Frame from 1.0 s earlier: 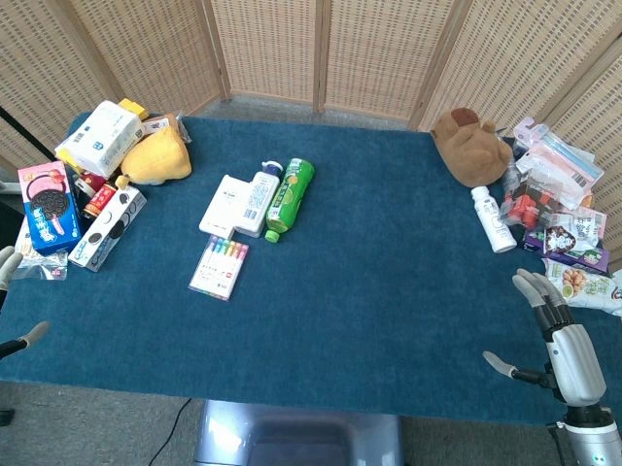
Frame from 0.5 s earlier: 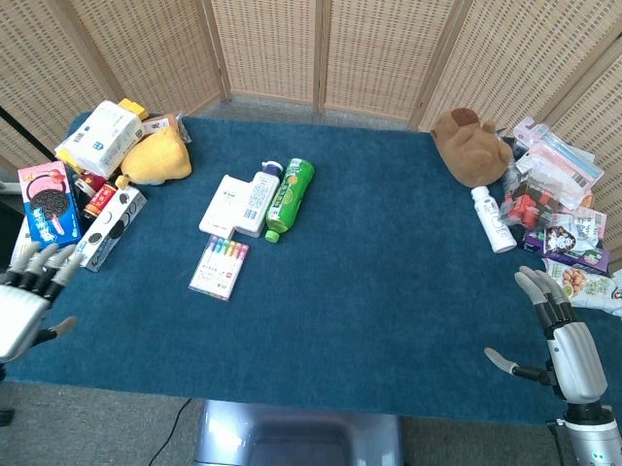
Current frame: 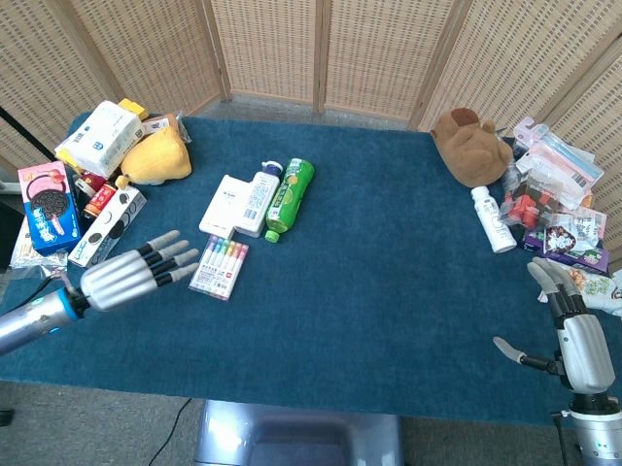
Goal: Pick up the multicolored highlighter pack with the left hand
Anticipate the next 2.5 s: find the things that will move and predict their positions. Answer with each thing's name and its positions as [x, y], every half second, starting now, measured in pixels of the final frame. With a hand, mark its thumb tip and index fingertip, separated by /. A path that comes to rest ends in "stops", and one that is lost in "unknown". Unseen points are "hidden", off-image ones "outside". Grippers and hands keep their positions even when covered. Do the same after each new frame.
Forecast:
multicolored highlighter pack: [219, 267] [219, 267] [220, 267] [227, 268] [233, 263] [234, 251]
left robot hand: [167, 282]/[198, 265] [197, 282]/[235, 274] [202, 279]/[250, 274] [207, 280]/[252, 282] [212, 275]/[256, 279] [213, 266]/[258, 268]
right robot hand: [494, 339]/[528, 265] [508, 328]/[548, 255] [519, 324]/[565, 251] [522, 323]/[569, 251] [518, 328]/[563, 254] [514, 331]/[560, 257]

